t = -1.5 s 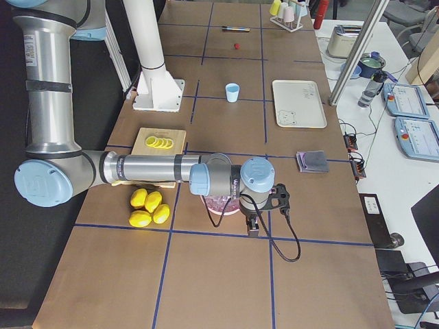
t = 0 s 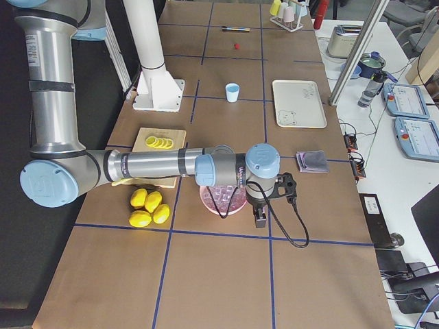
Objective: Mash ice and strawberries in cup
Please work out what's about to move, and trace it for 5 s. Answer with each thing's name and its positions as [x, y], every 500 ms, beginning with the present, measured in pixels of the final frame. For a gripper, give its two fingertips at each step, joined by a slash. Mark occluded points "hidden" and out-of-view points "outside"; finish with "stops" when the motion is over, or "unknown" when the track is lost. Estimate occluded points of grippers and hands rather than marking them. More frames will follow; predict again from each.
robot's right gripper: [254, 198]/[258, 223] [246, 179]/[248, 201] [234, 174]/[235, 194] [226, 171]/[225, 189] [219, 174]/[219, 189] [217, 179]/[217, 193] [217, 182]/[218, 196] [218, 184]/[219, 197] [218, 185]/[219, 197] [218, 185]/[218, 198] [217, 189]/[218, 196]

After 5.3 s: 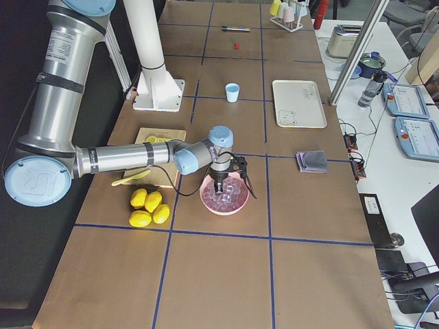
clear ice cube: [219, 193] [223, 176] [227, 153] [233, 114] [236, 89] [234, 88] [232, 86] hidden hidden hidden hidden
robot's right gripper: [218, 188]/[218, 193] [219, 175]/[219, 180] [236, 138]/[237, 142] [239, 99]/[240, 103] [235, 88]/[235, 91] [232, 87]/[232, 90] [230, 85]/[230, 88] [230, 83]/[231, 87] [231, 78]/[233, 88] [237, 83]/[239, 94] [234, 98]/[238, 110]

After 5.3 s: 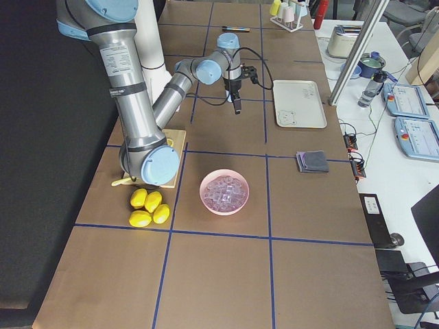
robot's right gripper: [235, 111]/[239, 124] [238, 142]/[243, 159] [237, 167]/[242, 185] [233, 178]/[240, 196] [230, 181]/[238, 197] [226, 186]/[234, 200] [225, 192]/[231, 204] [224, 192]/[231, 203] stops

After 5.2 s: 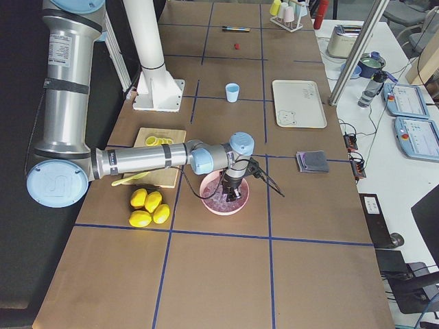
clear ice cube: [231, 198] [225, 199] [234, 168] [244, 133] [247, 105] [236, 90] [232, 85] [232, 85] hidden hidden hidden
robot's right gripper: [225, 194]/[228, 200] [217, 195]/[221, 201] [225, 173]/[229, 179] [248, 134]/[251, 140] [244, 97]/[246, 103] [234, 83]/[234, 88] [229, 83]/[229, 87] [232, 82]/[232, 86] [232, 83]/[232, 87] [232, 78]/[233, 87] [236, 79]/[236, 91]

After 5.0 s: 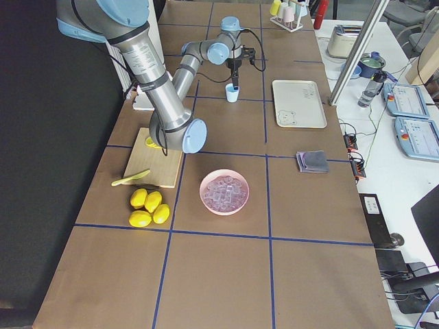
robot's right gripper: [236, 80]/[236, 92] [242, 98]/[242, 112] [243, 131]/[241, 147] [240, 156]/[237, 174] [235, 173]/[233, 190] [234, 178]/[232, 195] [230, 178]/[229, 193] [230, 181]/[229, 194] stops

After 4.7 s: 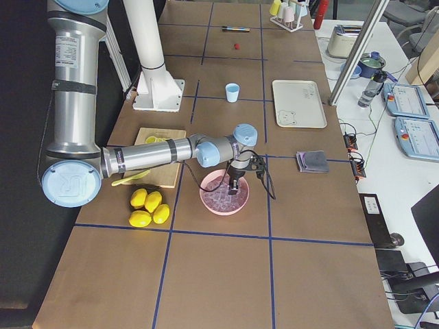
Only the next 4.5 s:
clear ice cube: [230, 190] [232, 191] [235, 177] [238, 161] [242, 146] [243, 114] [242, 91] [239, 85] [236, 84] [234, 85]
robot's right gripper: [231, 183]/[231, 194] [230, 184]/[230, 194] [230, 186]/[230, 191] [226, 172]/[226, 177] [237, 146]/[238, 151] [245, 106]/[246, 109] [241, 88]/[241, 91] [240, 83]/[240, 85] [235, 83]/[235, 85] [234, 83]/[234, 86]

